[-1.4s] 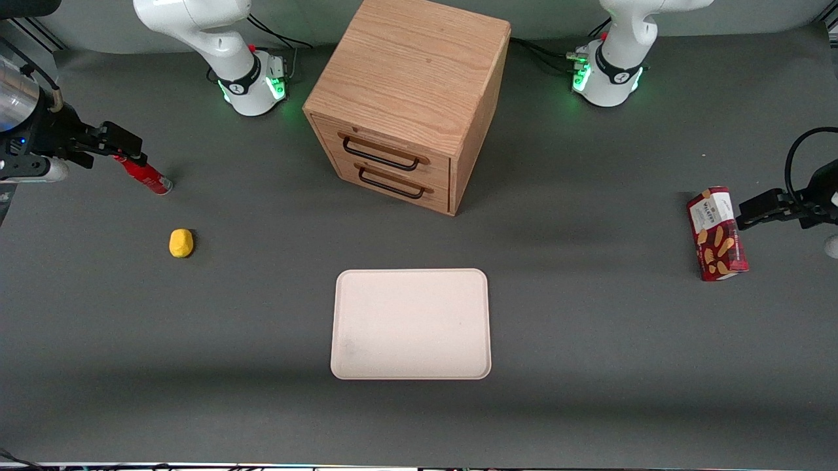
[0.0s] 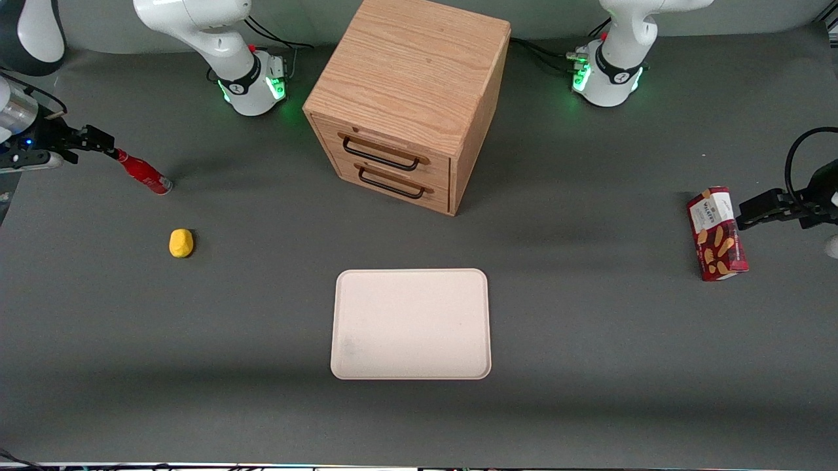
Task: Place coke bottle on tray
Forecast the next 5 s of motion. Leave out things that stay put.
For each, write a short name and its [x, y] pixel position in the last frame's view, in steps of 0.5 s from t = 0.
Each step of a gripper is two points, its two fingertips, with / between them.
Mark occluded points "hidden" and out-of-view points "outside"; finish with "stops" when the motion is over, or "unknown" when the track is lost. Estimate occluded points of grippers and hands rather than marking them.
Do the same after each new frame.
red coke bottle: [144, 174] [144, 174] [144, 174] [144, 174] [144, 174] [144, 174] [137, 173] [142, 190] [149, 211] [156, 232] [219, 270]
gripper: [79, 161]/[117, 156] [96, 160]/[131, 155] [106, 160]/[140, 155] [107, 160]/[140, 154] [112, 160]/[138, 156] [121, 160]/[133, 158] [116, 159]/[128, 157] [100, 163]/[113, 160] [74, 185]/[91, 181] [118, 214]/[137, 210] [211, 252]/[229, 247]

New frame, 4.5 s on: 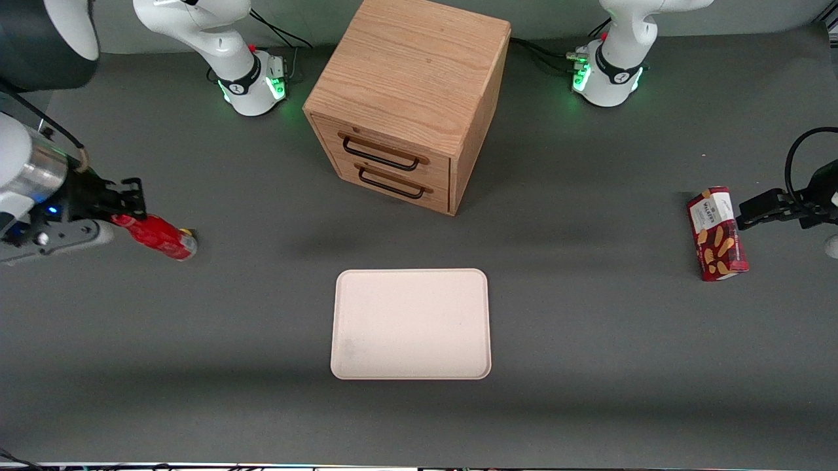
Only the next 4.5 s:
red coke bottle: [157, 234] [225, 273] [293, 312] [348, 344] stops
gripper: [125, 219]/[143, 215] [218, 256]/[236, 251] [297, 305]/[312, 298] [331, 331]/[345, 325] [333, 335]/[346, 329] [327, 336]/[351, 326] [315, 339]/[355, 324] [281, 332]/[324, 323] [160, 265]/[206, 268] [96, 195]/[142, 196]

